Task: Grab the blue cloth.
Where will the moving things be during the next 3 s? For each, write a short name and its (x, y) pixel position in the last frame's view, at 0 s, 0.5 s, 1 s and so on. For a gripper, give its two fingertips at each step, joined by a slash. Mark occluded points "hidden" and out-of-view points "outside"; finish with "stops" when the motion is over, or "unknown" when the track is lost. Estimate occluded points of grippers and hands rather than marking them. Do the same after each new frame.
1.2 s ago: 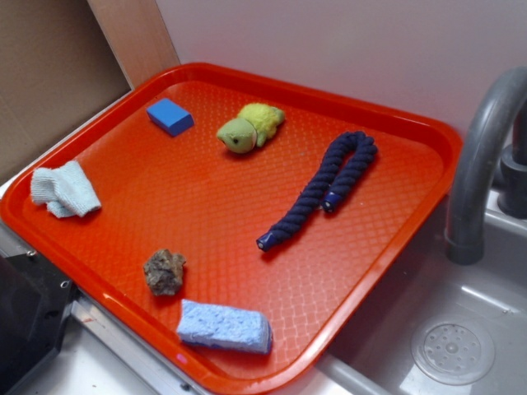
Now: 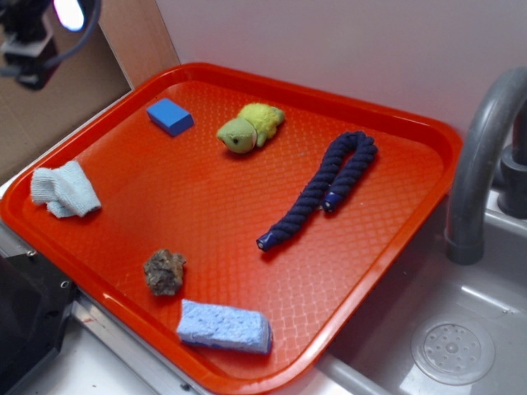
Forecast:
light blue cloth: (65, 190) (65, 190) (65, 190) (65, 190) (79, 183) (125, 145) (171, 71)
robot's right gripper: (83, 29)/(59, 76) (78, 105)/(34, 143) (88, 153)/(49, 192) (79, 180)/(44, 219) (79, 185)/(66, 208) (123, 131)/(125, 144) (179, 27)/(194, 36)

